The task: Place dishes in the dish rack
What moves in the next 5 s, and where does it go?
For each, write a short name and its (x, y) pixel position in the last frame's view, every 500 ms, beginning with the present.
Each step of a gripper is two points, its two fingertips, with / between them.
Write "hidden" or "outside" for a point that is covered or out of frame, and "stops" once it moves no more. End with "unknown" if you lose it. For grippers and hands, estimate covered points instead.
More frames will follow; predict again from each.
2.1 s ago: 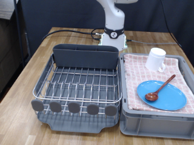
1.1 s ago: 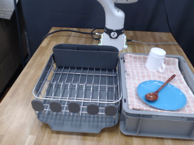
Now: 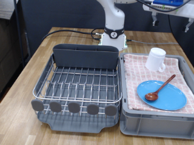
gripper: (157, 26)/(181, 31) (156, 36)/(180, 42) (160, 44)/(183, 51) (164, 53)/(187, 60) (166, 62)/(188, 70) (164, 70)/(186, 78) (160, 75)/(182, 83) (157, 81)/(177, 89) (155, 83)/(175, 91) (156, 84)/(176, 91) (157, 84)/(175, 91)

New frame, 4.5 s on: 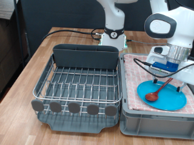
brown wooden spoon: (159, 89) (162, 90) (164, 91) (161, 80) (158, 68) (151, 57) (137, 48) (129, 43) (119, 37) (110, 35) (111, 37)
gripper: (156, 84)/(176, 91) (157, 84)/(175, 91) (163, 86)/(169, 88) (166, 84)/(168, 85) (166, 69)/(168, 70) (158, 59)/(160, 60) (140, 49)/(140, 50) (132, 43)/(133, 44) (122, 37)/(122, 38) (113, 35)/(113, 36) (113, 36)/(113, 37)

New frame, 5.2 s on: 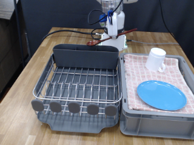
brown wooden spoon: (111, 38) (106, 39) (100, 41) (99, 45) (99, 47) stops
gripper: (114, 37)/(114, 38) (110, 38)/(110, 39) (103, 40)/(103, 41) (98, 41)/(98, 44) (95, 38)/(93, 45) (106, 34)/(111, 42) (114, 32)/(124, 40) (123, 37)/(140, 43) (137, 41)/(158, 47) (144, 55)/(167, 59) (141, 62)/(160, 67)

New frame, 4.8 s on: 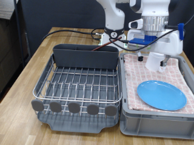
blue plate: (162, 95) (162, 95) (162, 95) (162, 95) (162, 95) (162, 95) (163, 96) (166, 97) (170, 97) (169, 97) (165, 96)
gripper: (142, 61)/(161, 66) (141, 63)/(161, 66) (139, 66)/(159, 67) (139, 70)/(158, 72) (139, 76)/(158, 77) (140, 80)/(159, 81) (140, 83)/(159, 84) (144, 84)/(155, 85) (149, 84)/(149, 85) (148, 85)/(148, 85) (144, 84)/(145, 84)

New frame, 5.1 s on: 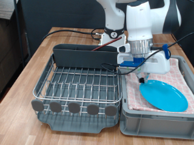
blue plate: (164, 96) (155, 90) (145, 77) (128, 60) (120, 51) (111, 46) (103, 43) (91, 34) (77, 28) (71, 32) (70, 42)
gripper: (143, 83)/(144, 83) (137, 75)/(137, 75) (130, 60)/(131, 60) (116, 37)/(116, 37) (112, 29)/(112, 29) (104, 19)/(104, 20) (94, 18)/(94, 18) (87, 8)/(87, 9) (73, 2)/(73, 2) (65, 2)/(65, 3) (65, 14)/(66, 14)

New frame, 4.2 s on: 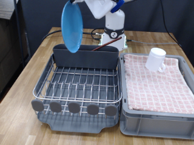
blue plate: (72, 26) (71, 36) (69, 46) (67, 56) (65, 69) (65, 75) (65, 75) (66, 75) (64, 76) (61, 76) (60, 76)
gripper: (69, 0)/(69, 1) (64, 6)/(65, 7) (66, 20)/(67, 20) (65, 34)/(65, 34) (62, 48)/(63, 49) (62, 54)/(62, 54) (62, 54)/(62, 54) (63, 54)/(64, 55) (64, 54)/(64, 55) (62, 51)/(70, 60) (65, 47)/(82, 60)

